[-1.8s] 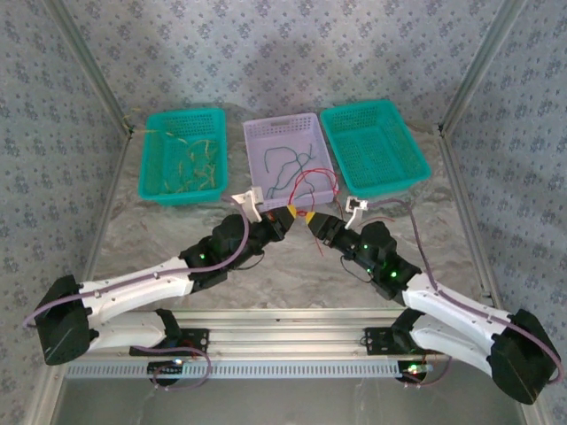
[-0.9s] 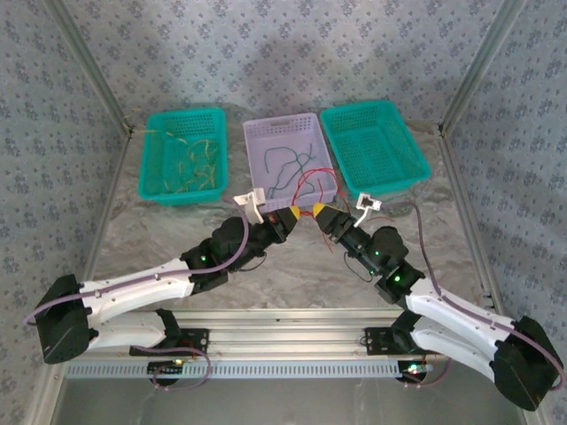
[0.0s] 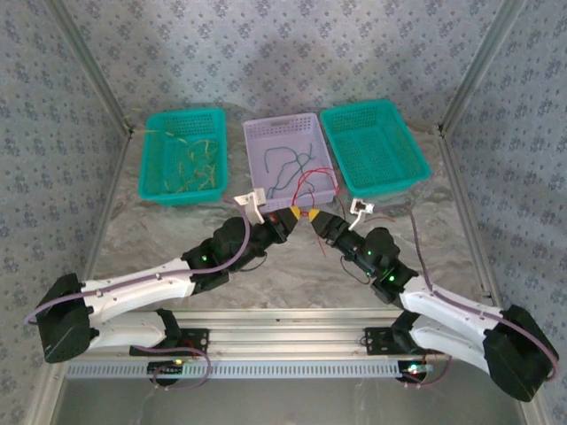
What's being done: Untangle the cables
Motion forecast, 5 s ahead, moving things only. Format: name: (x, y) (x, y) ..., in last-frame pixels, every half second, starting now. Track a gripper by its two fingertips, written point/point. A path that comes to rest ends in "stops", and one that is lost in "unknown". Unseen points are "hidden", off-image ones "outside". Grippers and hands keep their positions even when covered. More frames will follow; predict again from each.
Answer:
red cable: (313, 194) (294, 191) (275, 189) (260, 188) (260, 194) (275, 192) (303, 176) (338, 148) (375, 115) (385, 131) (383, 157)
red cable: (317, 193) (333, 201) (349, 208) (365, 206) (381, 162) (380, 136) (369, 149) (366, 162) stops
red cable: (339, 200) (333, 207) (327, 215) (322, 220) stops
robot's left gripper: (297, 210)/(297, 210) (297, 215)/(297, 215) (280, 206)/(280, 206) (232, 195)/(232, 195) (231, 202)/(231, 202) (253, 200)/(253, 200) (283, 183)/(283, 183) (311, 149)/(311, 149) (355, 112)/(355, 112) (352, 131)/(352, 131) (357, 152)/(374, 153)
robot's right gripper: (311, 211)/(317, 215) (314, 206)/(314, 206) (340, 209)/(340, 209) (391, 219)/(391, 219) (411, 171)/(411, 171) (402, 138)/(402, 138) (383, 149)/(383, 150) (377, 154)/(388, 160) (400, 150)/(414, 161) (411, 180)/(426, 189) (386, 207)/(402, 215)

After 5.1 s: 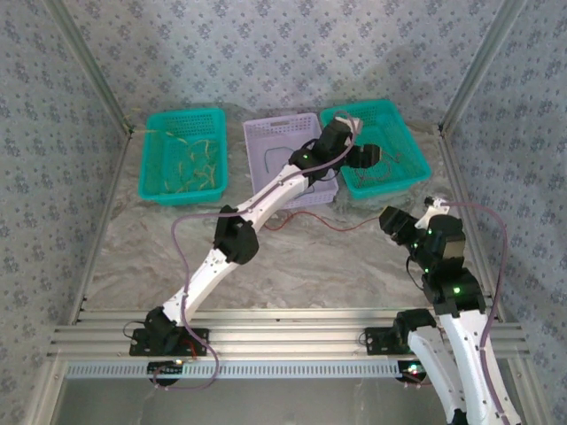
red cable: (322, 220) (322, 220) (322, 220) (325, 225) (332, 224) (359, 193) (385, 151) (391, 127) (377, 142) (367, 153) (366, 155)
robot's left gripper: (354, 151)/(376, 152) (328, 108)/(360, 111) (283, 144)/(318, 151) (237, 168)/(273, 173) (207, 186)/(243, 187) (199, 188)/(236, 188) stops
robot's right gripper: (385, 209)/(401, 217) (360, 230)/(377, 238) (350, 229)/(367, 237) (357, 223)/(365, 228) (363, 221)/(363, 221) (388, 173)/(388, 173) (407, 123)/(408, 123) (420, 80)/(420, 80) (378, 128)/(378, 128) (361, 146)/(371, 147) (372, 120)/(395, 125)

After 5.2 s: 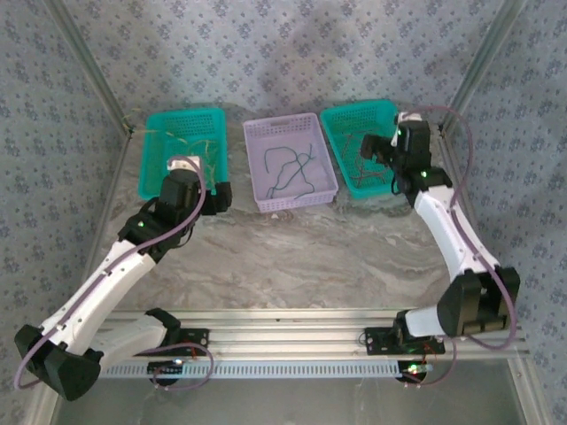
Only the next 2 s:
robot's left gripper: (186, 188)/(222, 185) (149, 208)/(183, 199) (133, 217)/(164, 203) (149, 211)/(179, 204) (158, 205)/(188, 201)
robot's right gripper: (371, 140)/(405, 146) (380, 187)/(413, 191) (381, 207)/(412, 210) (381, 200)/(413, 203) (384, 201)/(415, 204)

